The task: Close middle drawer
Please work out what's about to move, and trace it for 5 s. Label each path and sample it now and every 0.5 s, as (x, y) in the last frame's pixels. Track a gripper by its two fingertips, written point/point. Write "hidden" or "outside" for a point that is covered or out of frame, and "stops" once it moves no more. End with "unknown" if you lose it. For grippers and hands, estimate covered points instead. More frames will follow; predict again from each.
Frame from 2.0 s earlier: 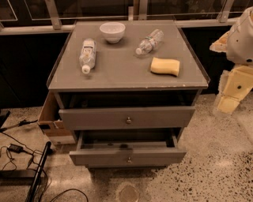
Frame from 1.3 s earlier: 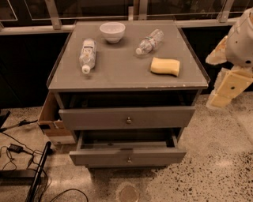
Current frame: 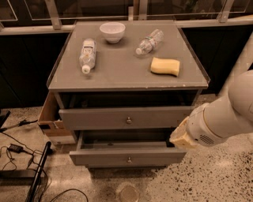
robot gripper: (173, 144)/(170, 140) (173, 147)/(171, 144) (172, 155)/(170, 151) (170, 165)/(168, 161) (167, 174)/(166, 171) (165, 175)/(165, 171) (161, 173)/(160, 170) (158, 171)/(159, 168) (157, 171)/(157, 168) (158, 169)/(159, 166) (157, 165)/(158, 161)

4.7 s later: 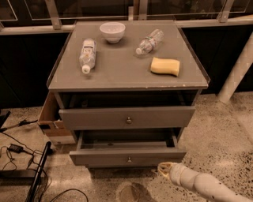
grey drawer with metal knob: (128, 148) (128, 148) (128, 148) (128, 146) (128, 143) (128, 141) stops
robot gripper: (158, 168)/(159, 165) (156, 163)/(158, 159) (155, 160)/(157, 157) (155, 158)/(157, 154) (154, 153)/(156, 150) (153, 150)/(155, 147) (153, 149)/(155, 146) (153, 148)/(155, 145) (155, 148)/(157, 145) (157, 150)/(159, 147) (160, 152)/(162, 149)

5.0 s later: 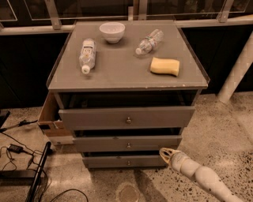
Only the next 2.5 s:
robot gripper: (160, 152)/(162, 149) (168, 150)/(170, 147) (171, 150)/(172, 147) (171, 150)/(172, 147) (173, 152)/(174, 149) (175, 154)/(176, 150)

